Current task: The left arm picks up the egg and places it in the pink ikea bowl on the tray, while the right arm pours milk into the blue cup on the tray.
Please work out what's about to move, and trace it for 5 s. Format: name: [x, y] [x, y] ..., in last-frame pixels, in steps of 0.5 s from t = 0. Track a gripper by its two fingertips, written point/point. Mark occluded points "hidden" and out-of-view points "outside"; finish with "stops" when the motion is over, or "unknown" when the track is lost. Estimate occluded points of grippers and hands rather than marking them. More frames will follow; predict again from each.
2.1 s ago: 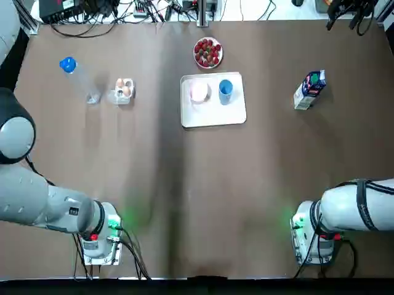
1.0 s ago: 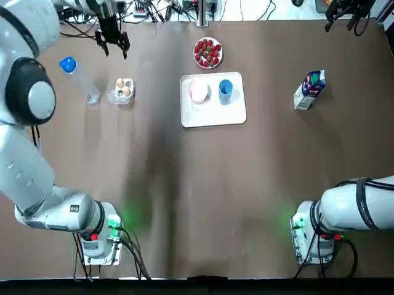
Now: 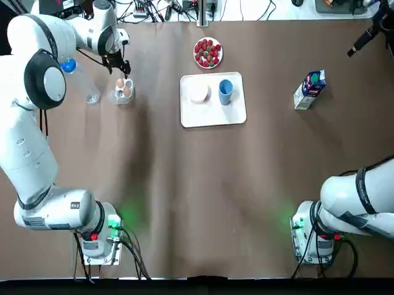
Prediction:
brown egg: [120, 83] [120, 83] [120, 83] [120, 83] [120, 83] [119, 74] [118, 66] [148, 69] [167, 73] [183, 79] [199, 84]
left gripper: [111, 74]/[126, 78] [113, 78]/[126, 83] [116, 83]/[126, 85] [116, 83]/[125, 85] [116, 84]/[124, 86] [115, 75]/[123, 77] [113, 66]/[122, 68] [144, 71]/[153, 69] [163, 76]/[172, 73] [179, 81]/[188, 78] [195, 87]/[204, 82]
right gripper: [348, 55]/[350, 54] [355, 60]/[352, 69] [351, 69]/[352, 82] [337, 79]/[340, 94] [324, 79]/[328, 96] [321, 81]/[325, 99] [319, 83]/[322, 101] [316, 83]/[319, 101] [313, 85]/[317, 101] [311, 86]/[315, 102] [309, 87]/[313, 103]

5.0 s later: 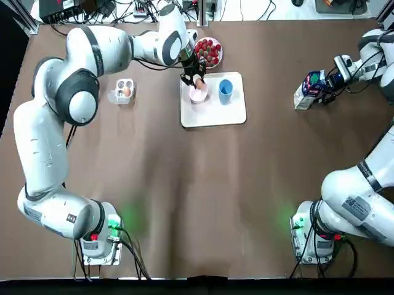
brown egg: [199, 84] [200, 87] [201, 91] stops
blue and white milk carton: [310, 90] [307, 85] [304, 81] [299, 74] [291, 66] [281, 62] [265, 66] [254, 69] stops
left gripper: [195, 87]/[204, 82] [193, 85]/[203, 79] [192, 83]/[203, 76] [172, 70]/[185, 65] [138, 49]/[156, 48] [109, 31]/[129, 35] [96, 26]/[118, 32] [94, 25]/[115, 30] [92, 26]/[114, 30] stops
right gripper: [309, 87]/[313, 103] [306, 84]/[310, 98] [303, 81]/[307, 93] [298, 74]/[302, 86] [291, 64]/[296, 76] [282, 59]/[286, 71] [267, 64]/[271, 74] [257, 67]/[259, 76] stops

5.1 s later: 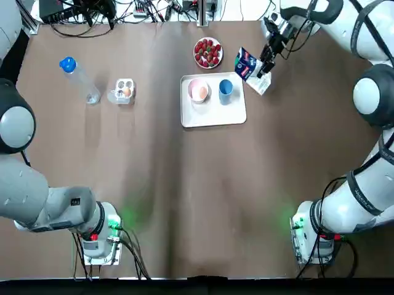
blue and white milk carton: [253, 71] [270, 61] [286, 59] [303, 62] [309, 73] [314, 82] [314, 88] [312, 90] [313, 91] stops
right gripper: [256, 68]/[259, 77] [271, 59]/[275, 69] [287, 58]/[290, 70] [302, 62]/[304, 73] [307, 72]/[309, 84] [311, 80]/[313, 92] [311, 84]/[313, 97] [310, 87]/[312, 100] [310, 87]/[312, 102] [310, 87]/[314, 105] [313, 86]/[318, 107]

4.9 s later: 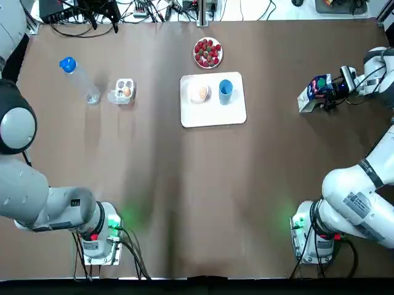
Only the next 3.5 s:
right gripper: [311, 87]/[316, 108] [319, 85]/[324, 105] [326, 84]/[332, 103] [332, 80]/[338, 98] [331, 67]/[340, 79] [327, 51]/[337, 59] [322, 34]/[333, 38] [317, 17]/[329, 18]

